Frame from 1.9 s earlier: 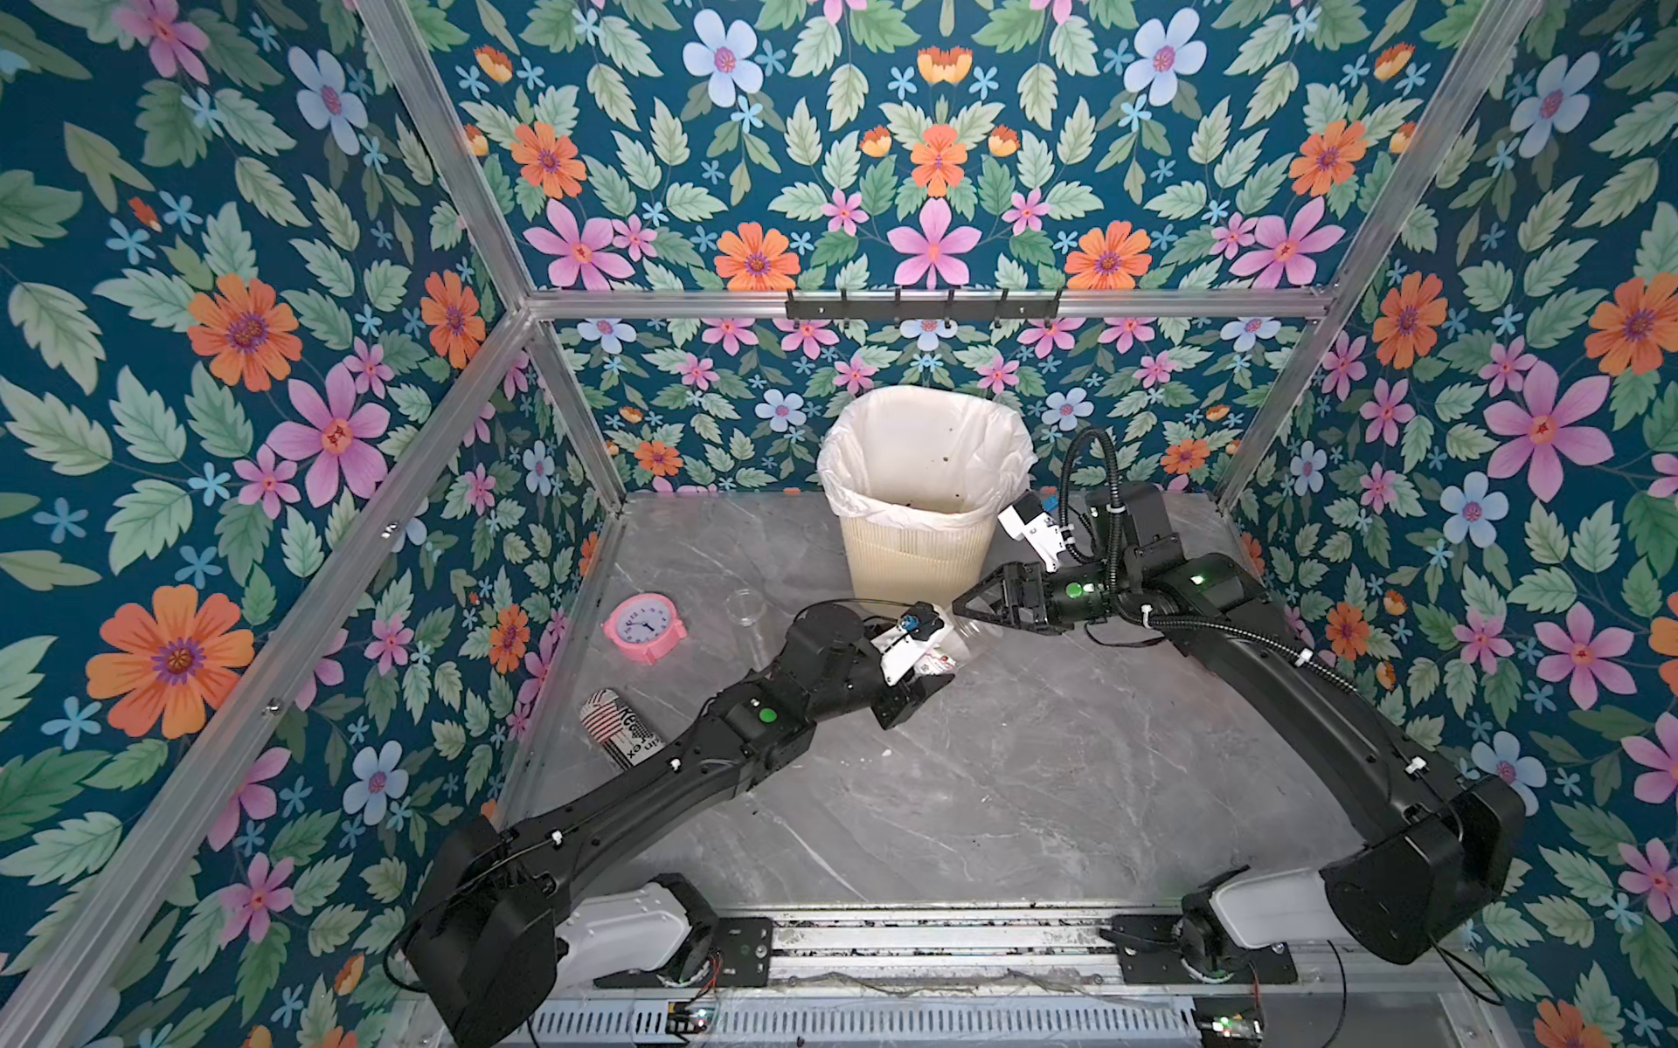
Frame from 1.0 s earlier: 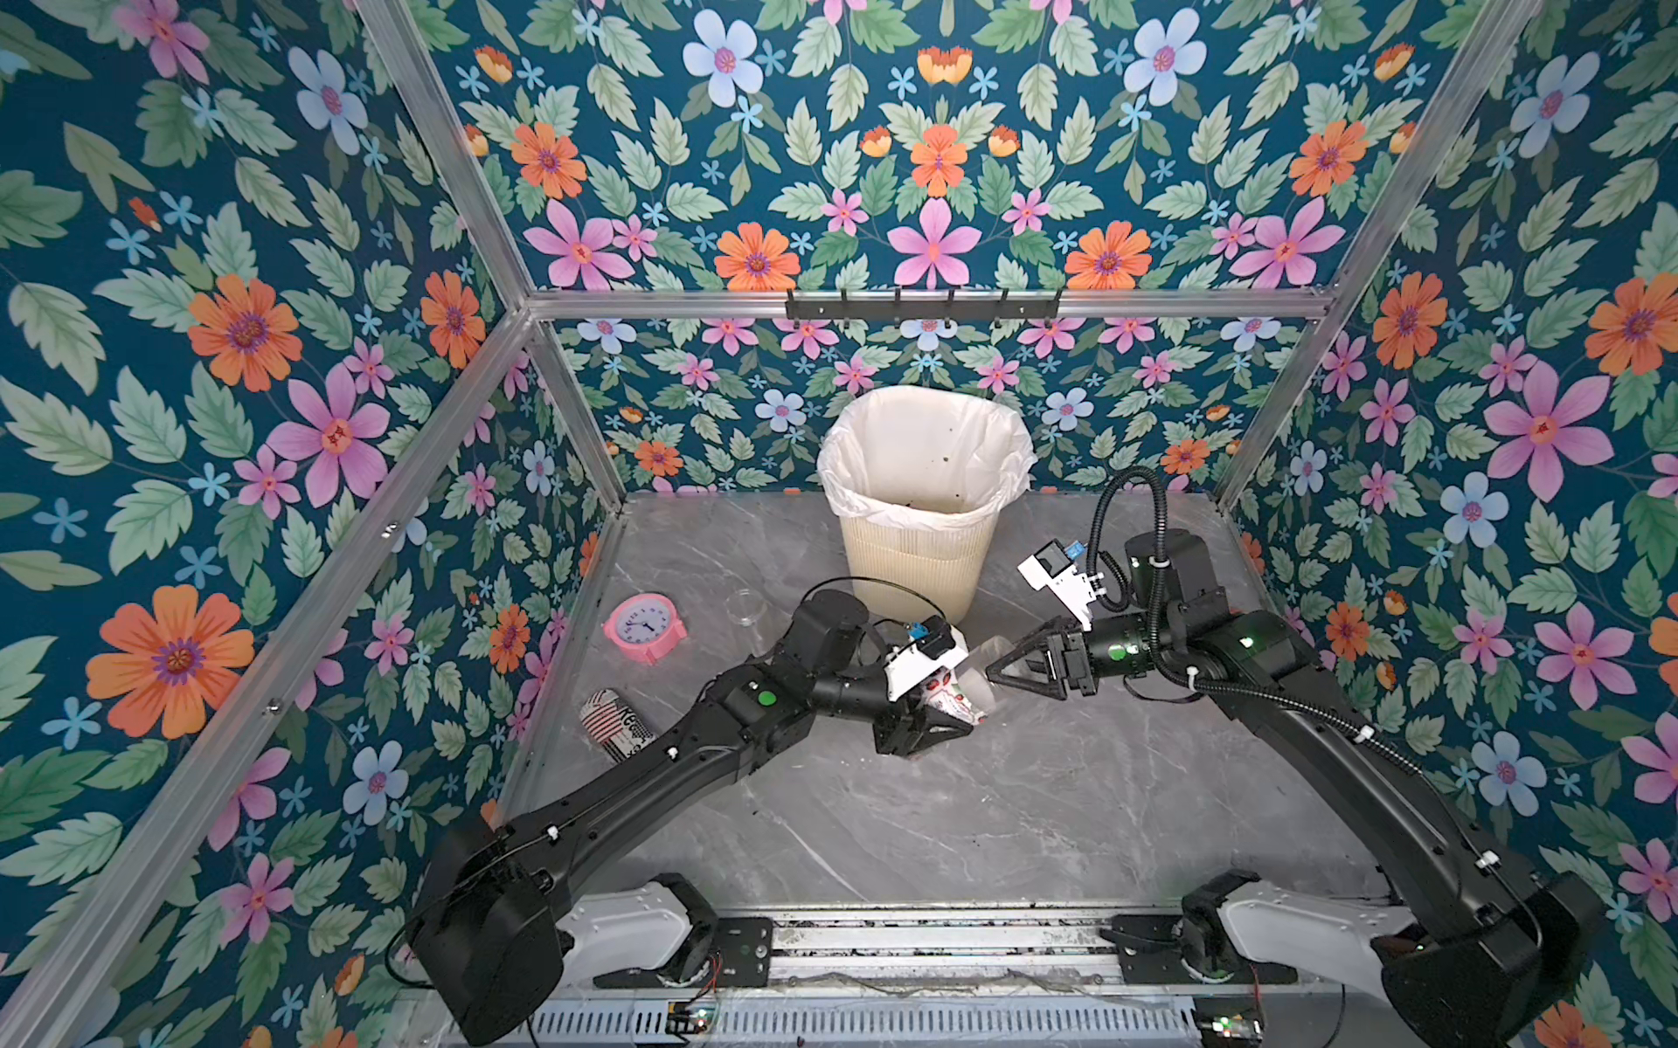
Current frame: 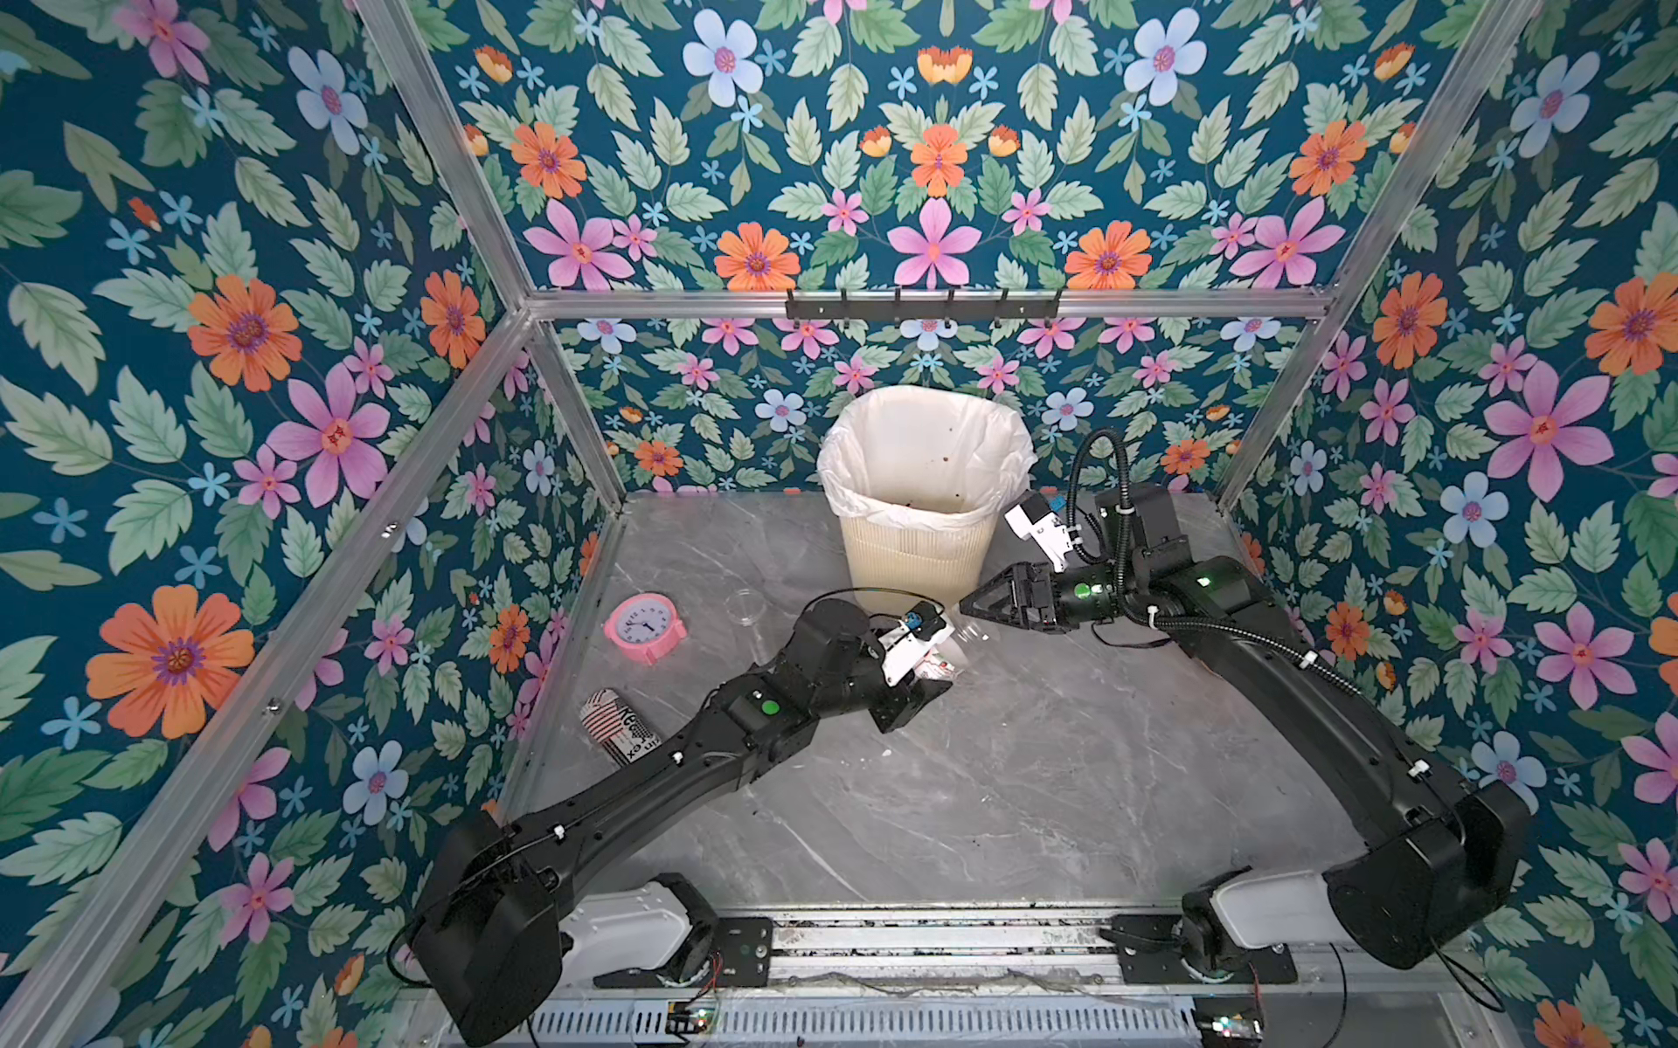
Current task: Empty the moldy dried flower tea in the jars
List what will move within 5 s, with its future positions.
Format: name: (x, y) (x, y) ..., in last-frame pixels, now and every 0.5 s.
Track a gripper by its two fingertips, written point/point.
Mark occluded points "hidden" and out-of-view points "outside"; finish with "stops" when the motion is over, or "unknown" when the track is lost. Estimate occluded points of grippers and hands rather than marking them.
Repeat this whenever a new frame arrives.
clear jar with floral label: (939, 660) (936, 665) (953, 684) (958, 688) (953, 682) (943, 676) (954, 700) (953, 690) (941, 663) (935, 659) (938, 673)
round translucent jar lid: (975, 626) (970, 631) (989, 648) (996, 652) (992, 647) (981, 640) (991, 658) (989, 650) (975, 628) (965, 623) (971, 636)
robot's left gripper: (928, 654)/(948, 685) (928, 654)/(948, 687) (949, 671)/(964, 707) (971, 702)/(977, 738) (936, 661)/(954, 695) (928, 652)/(947, 685) (963, 700)/(973, 737) (965, 689)/(975, 726) (933, 647)/(954, 680) (923, 648)/(943, 679) (940, 667)/(957, 703)
robot's right gripper: (961, 607)/(987, 613) (953, 614)/(979, 622) (975, 651)/(989, 643) (998, 690)/(998, 652) (968, 613)/(997, 619) (953, 616)/(974, 623) (982, 670)/(987, 653) (990, 641)/(1000, 620) (968, 602)/(997, 614) (945, 609)/(975, 618) (957, 638)/(975, 634)

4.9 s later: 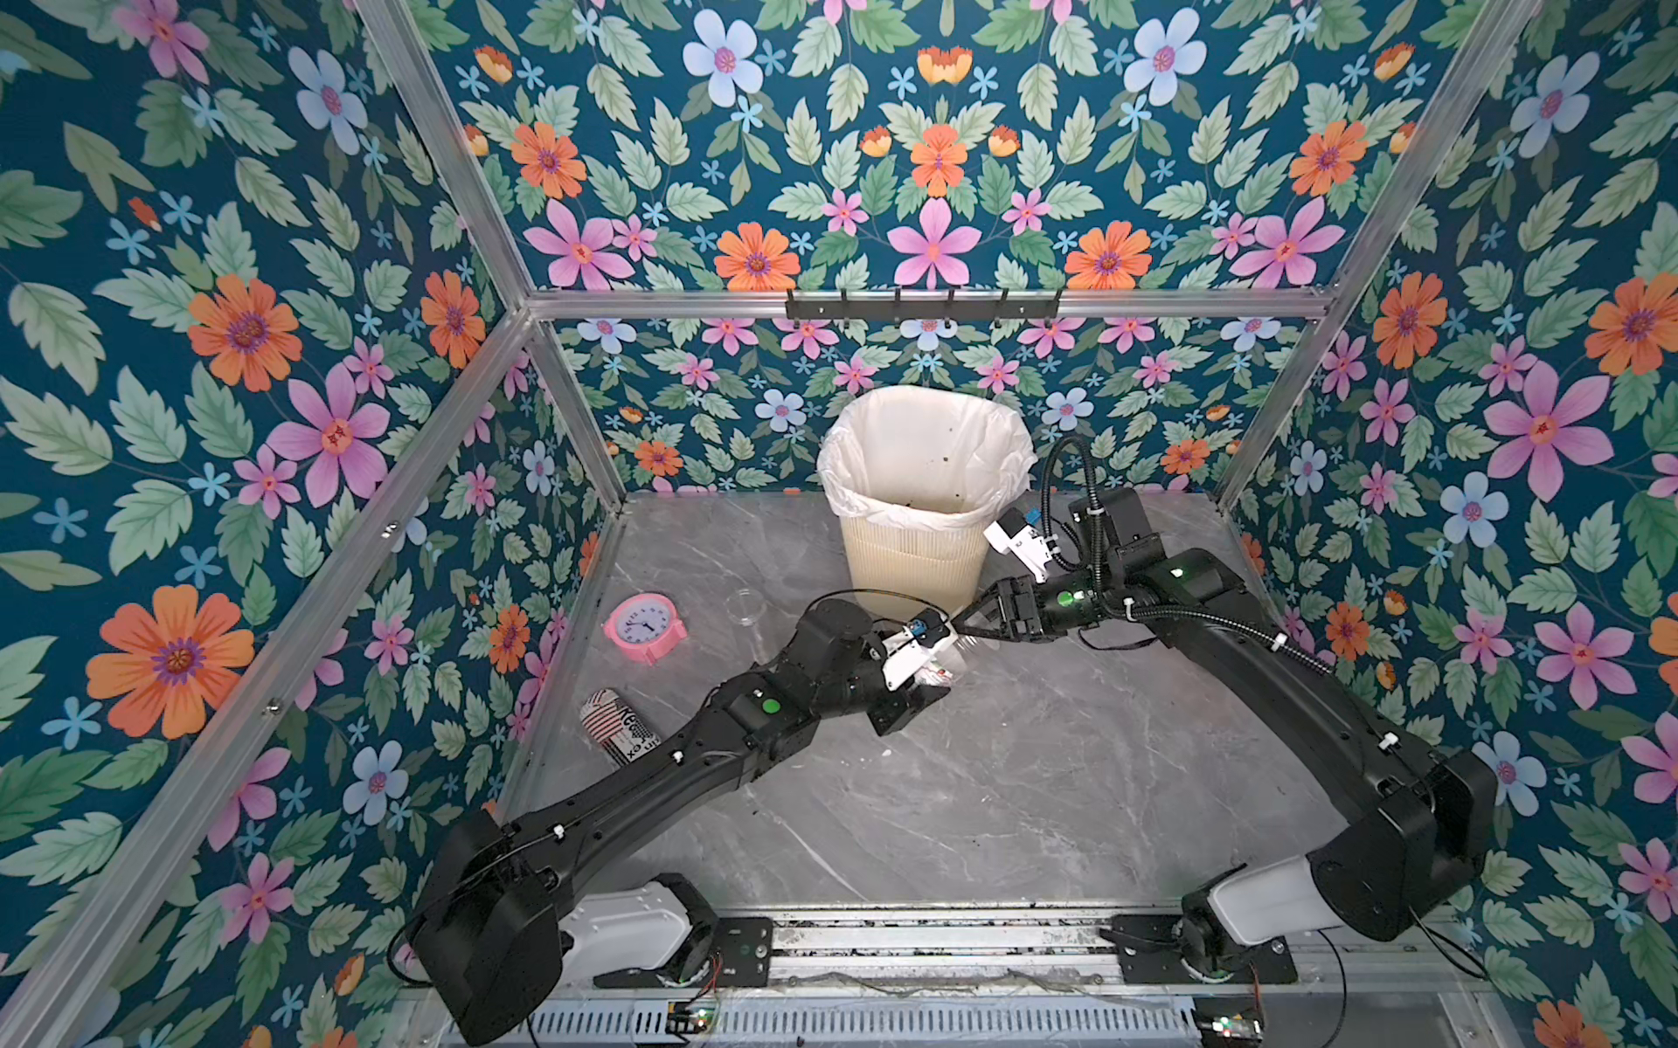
clear jar with floral label: (933, 665) (957, 702) (955, 702) (940, 683) (920, 665) (932, 680) (941, 691) (939, 688) (919, 669) (916, 669) (925, 683)
round translucent jar lid: (965, 629) (994, 665) (994, 668) (978, 649) (954, 631) (969, 645) (981, 654) (981, 651) (955, 632) (950, 632) (962, 644)
robot's left gripper: (928, 658)/(947, 692) (962, 702)/(971, 739) (961, 709)/(969, 745) (930, 674)/(946, 707) (912, 658)/(932, 689) (914, 653)/(934, 685) (949, 701)/(959, 737) (951, 701)/(961, 735) (911, 654)/(930, 686) (905, 652)/(925, 683) (931, 682)/(946, 719)
robot's right gripper: (952, 626)/(975, 628) (986, 694)/(986, 665) (998, 719)/(991, 668) (965, 625)/(992, 624) (951, 617)/(974, 626) (950, 630)/(968, 636) (983, 688)/(989, 667) (972, 668)/(980, 639) (939, 620)/(965, 627) (937, 621)/(957, 628) (959, 657)/(972, 650)

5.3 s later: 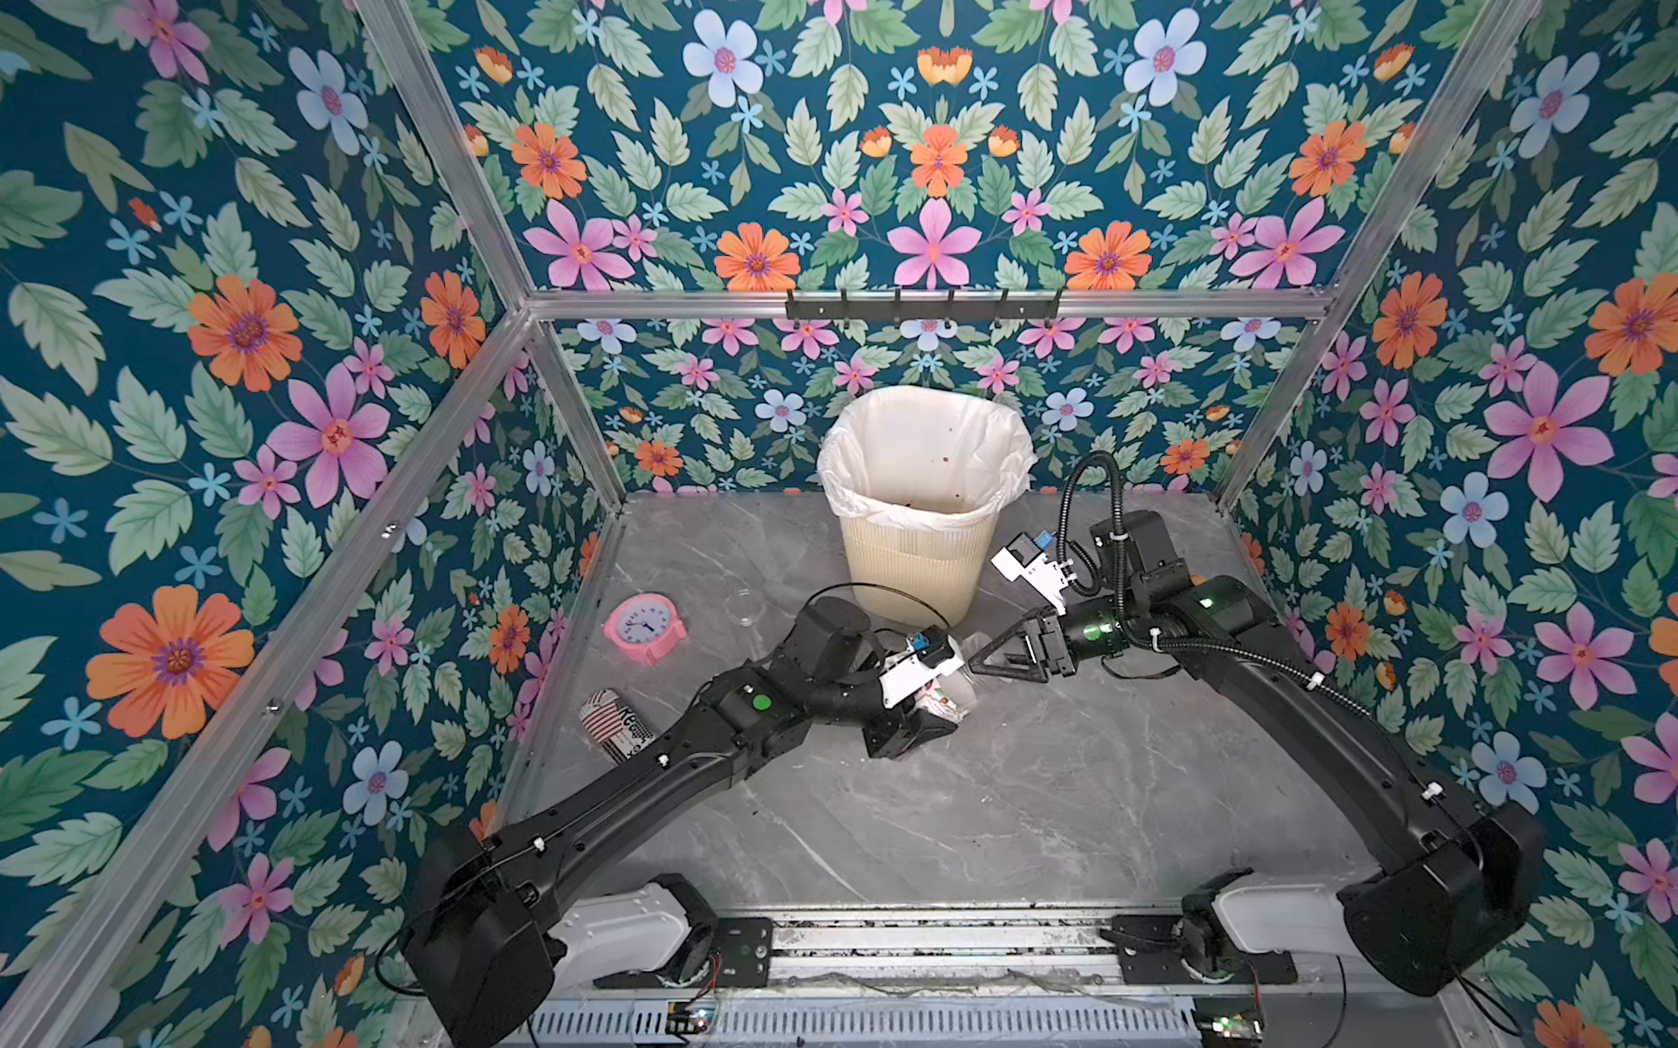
clear jar with floral label: (939, 694) (947, 702) (941, 700) (935, 689) (932, 680) (942, 668) (956, 649) (964, 635) (961, 619) stops
round translucent jar lid: (975, 652) (999, 642) (1017, 605) (1043, 667) (1063, 713) stops
robot's left gripper: (943, 696)/(955, 732) (949, 703)/(959, 739) (934, 699)/(946, 736) (929, 685)/(943, 721) (930, 680)/(946, 715) (937, 671)/(954, 704) (948, 646)/(968, 676) (966, 634)/(984, 663) (953, 609)/(978, 634) (952, 607)/(979, 634) (950, 606)/(988, 647)
robot's right gripper: (971, 663)/(981, 653) (993, 654)/(995, 639) (1006, 616)/(1024, 612) (1038, 684)/(1074, 687) (1038, 707)/(1084, 714) (1033, 673)/(1081, 681) (1013, 660)/(1039, 645) (991, 648)/(992, 604) (953, 623)/(967, 583) (940, 610)/(957, 581) (943, 608)/(956, 585)

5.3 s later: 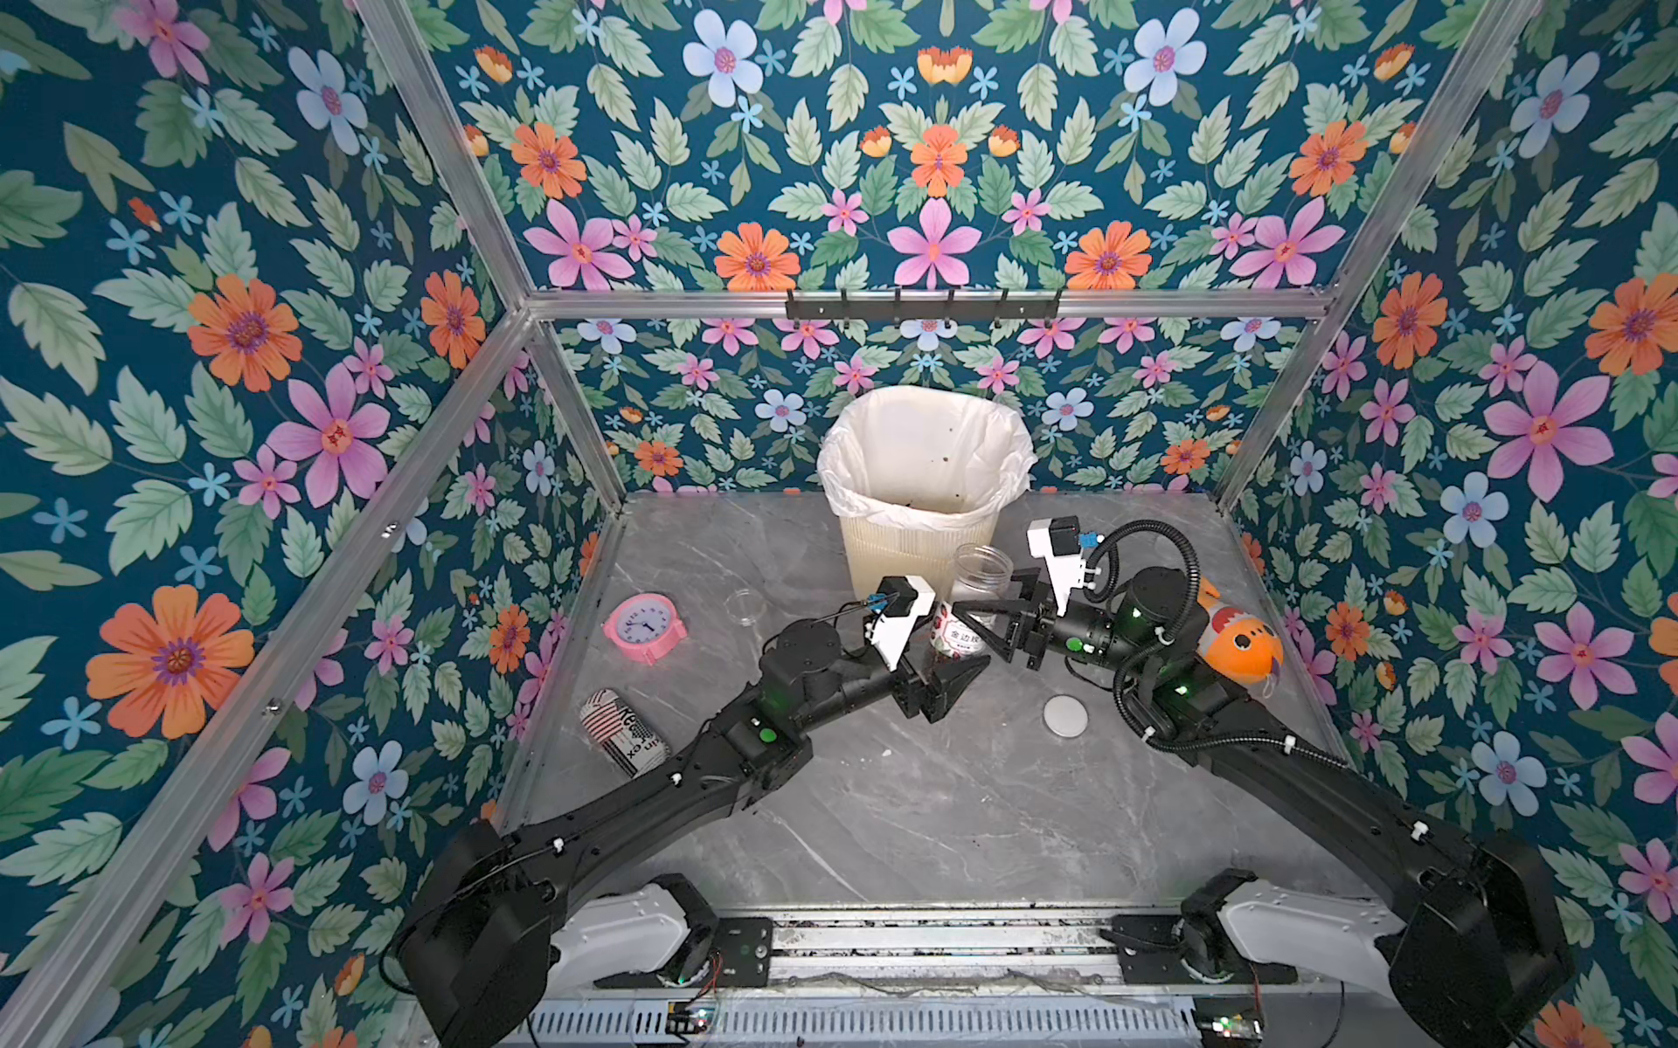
clear jar with floral label: (968, 613) (995, 630) (1012, 647) (1017, 648) (1016, 650) (1013, 650) (1003, 652) (1000, 649) (1007, 639) (1020, 554) (1019, 466)
robot's left gripper: (946, 609)/(988, 659) (915, 576)/(952, 605) (950, 585)/(974, 594) (945, 615)/(967, 621) (936, 617)/(959, 625) (950, 623)/(969, 629) (958, 630)/(966, 632) (955, 629)/(958, 630) (955, 625)/(956, 625) (967, 547)/(969, 547) (962, 460)/(964, 460)
robot's right gripper: (955, 605)/(968, 582) (979, 621)/(998, 592) (982, 658)/(1001, 618) (981, 672)/(999, 630) (982, 677)/(999, 635) (974, 674)/(991, 632) (972, 677)/(988, 634) (970, 671)/(986, 627) (975, 667)/(1011, 598) (1049, 541)/(1111, 521) (1071, 448)/(1088, 490)

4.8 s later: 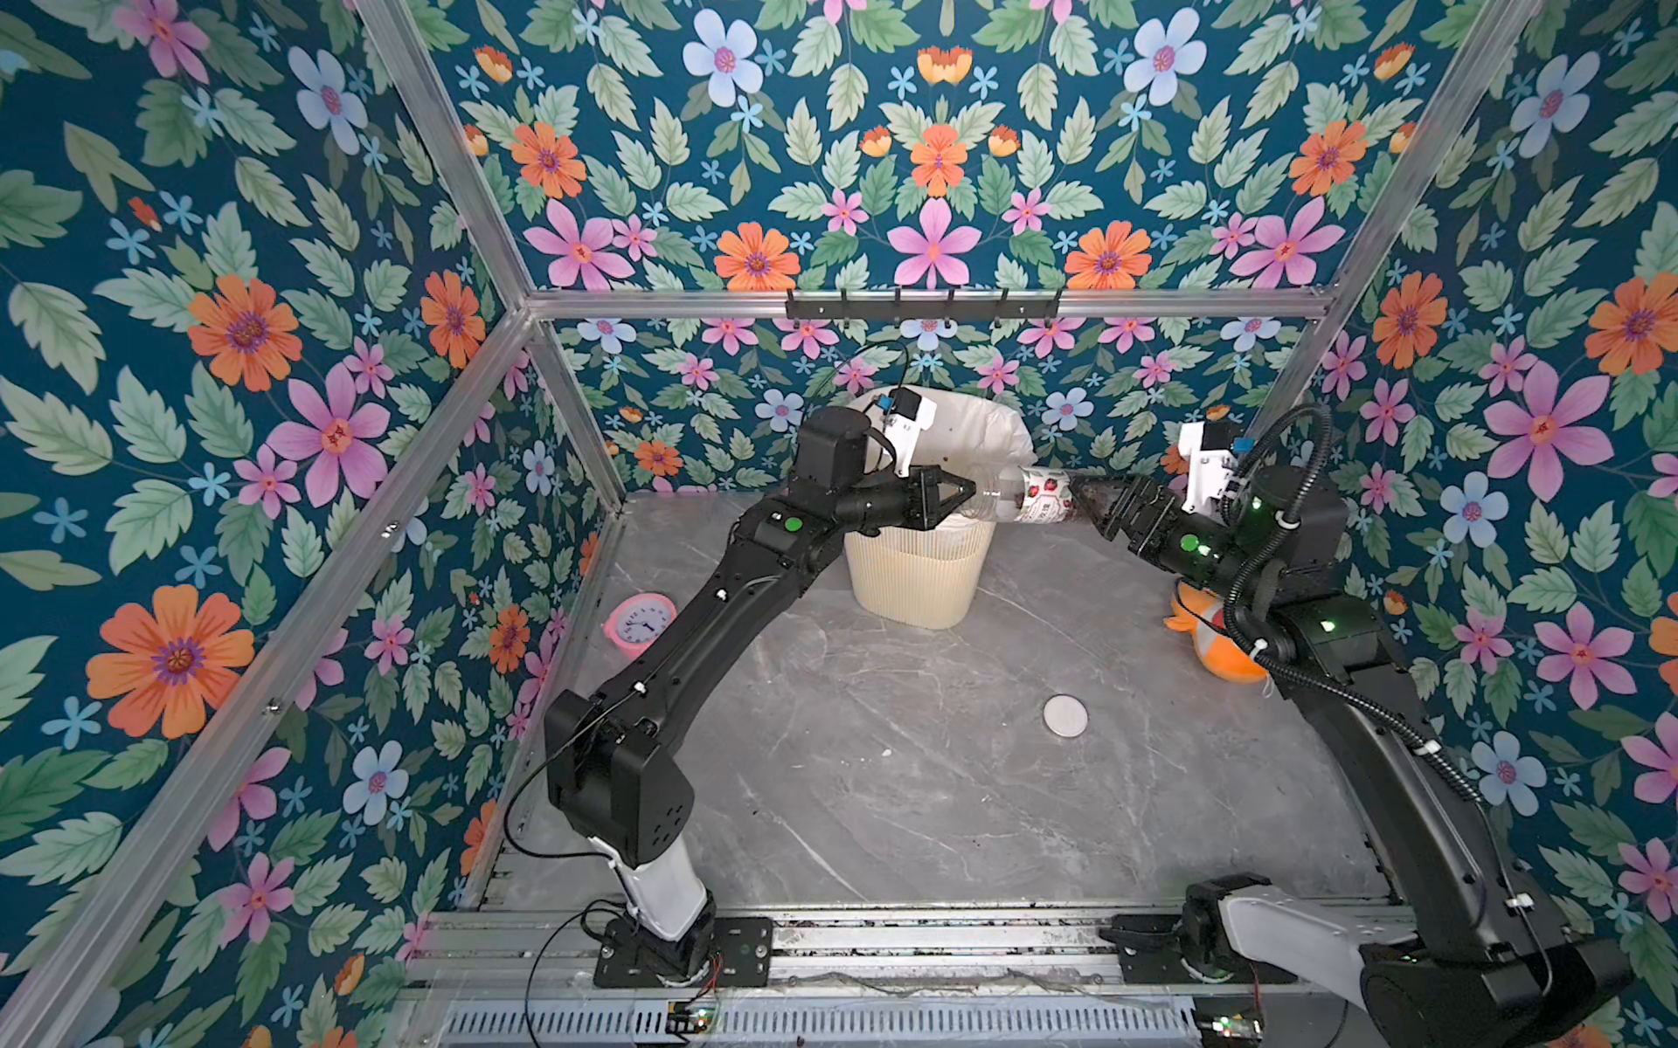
clear jar with floral label: (1025, 495) (1012, 433) (1012, 417) (1012, 420) (1011, 420) (982, 423) (939, 429) (943, 423) (947, 417) (965, 419) (994, 422)
robot's left gripper: (970, 487)/(972, 487) (950, 433)/(952, 433) (961, 422)/(963, 422) (966, 423)/(967, 423) (943, 424)/(963, 417) (879, 431)/(908, 418) (856, 451)/(884, 438) (848, 460)/(876, 446) (845, 461)/(873, 448) (846, 462)/(873, 449) (862, 454)/(885, 444)
robot's right gripper: (1073, 482)/(1109, 506) (1067, 422)/(1066, 477) (1061, 370)/(1040, 430) (1046, 376)/(1028, 418) (1059, 376)/(1045, 414) (1040, 363)/(1049, 396) (912, 396)/(955, 393) (914, 415)/(960, 396) (927, 399)/(972, 388) (944, 400)/(986, 395) (1007, 377)/(1032, 393)

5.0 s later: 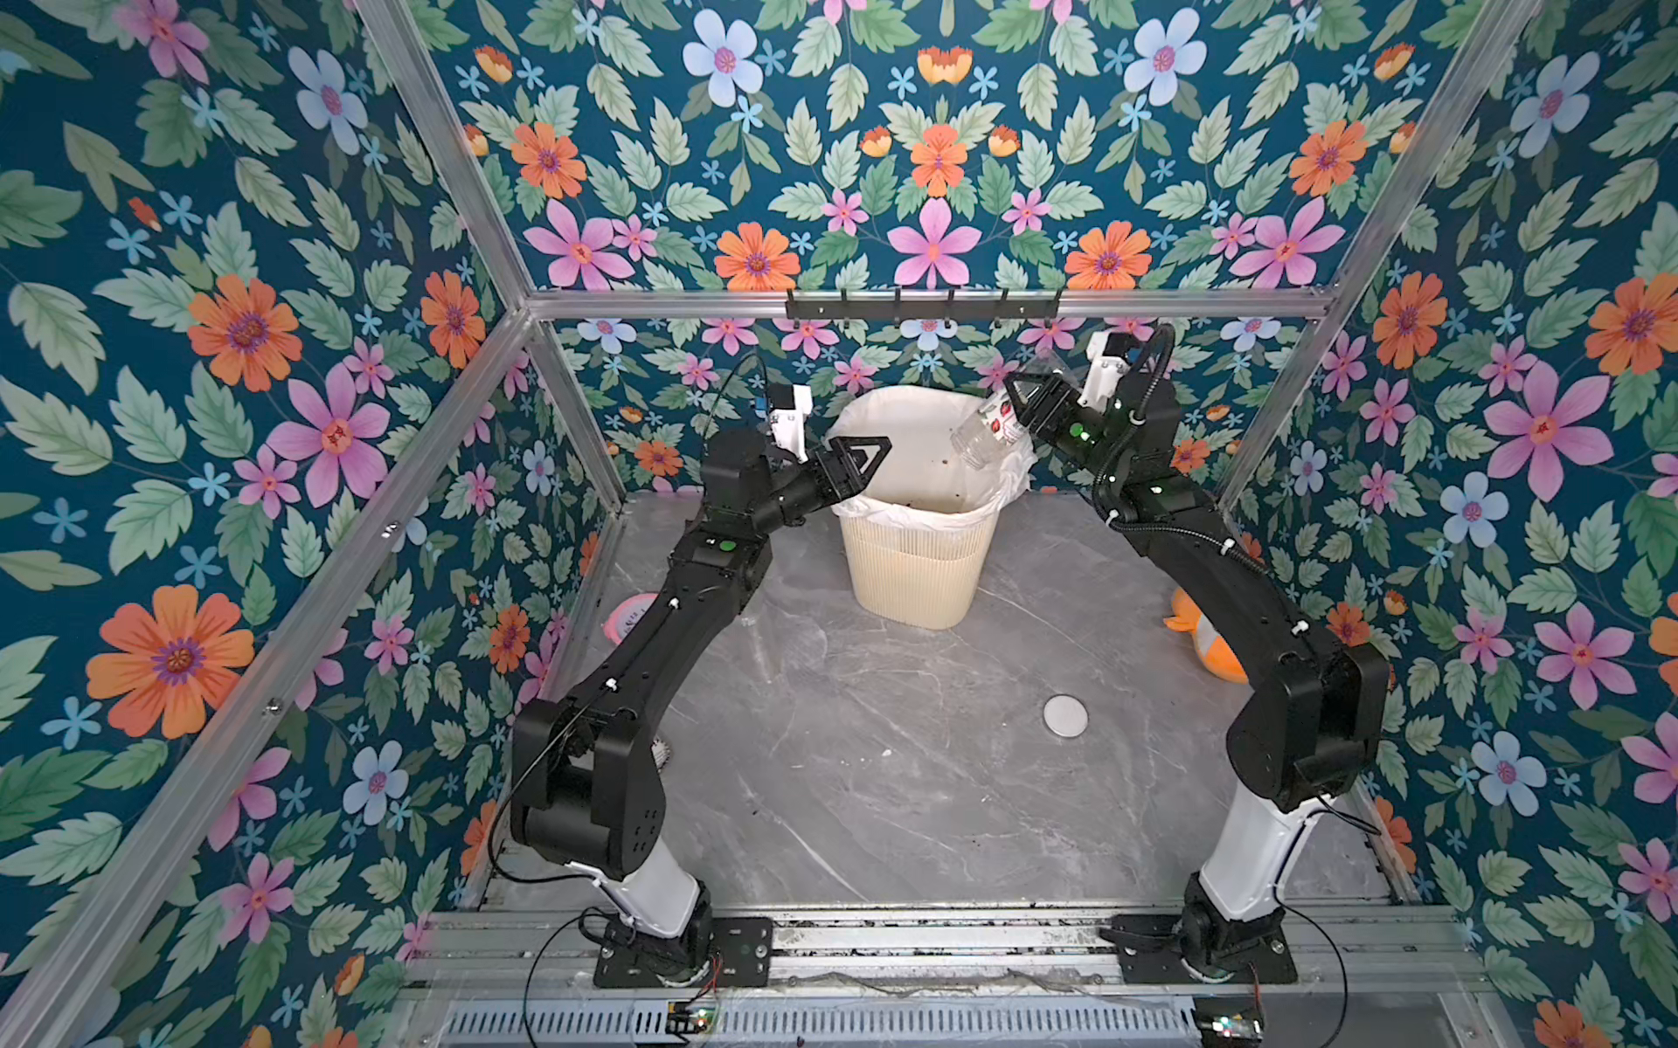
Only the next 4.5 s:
clear jar with floral label: (996, 422) (991, 411) (994, 409) (991, 414) (996, 414) (984, 464) (970, 523) (862, 639) (778, 715) (771, 718)
robot's left gripper: (867, 453)/(889, 442) (931, 441)/(950, 433) (952, 432)/(968, 425) (962, 423)/(968, 421) (969, 425)/(970, 424) (953, 415)/(955, 414) (957, 476)/(959, 476) (875, 656)/(878, 656) (798, 726)/(802, 726) (792, 716)/(797, 717)
robot's right gripper: (1009, 376)/(1031, 393) (1021, 370)/(1020, 394) (1025, 369)/(1018, 393) (1018, 375)/(1011, 400) (1018, 376)/(1008, 409) (1059, 379)/(1048, 419) (1124, 405)/(1140, 439) (1128, 464)/(1168, 491) (1119, 483)/(1159, 510) (1117, 485)/(1157, 511)

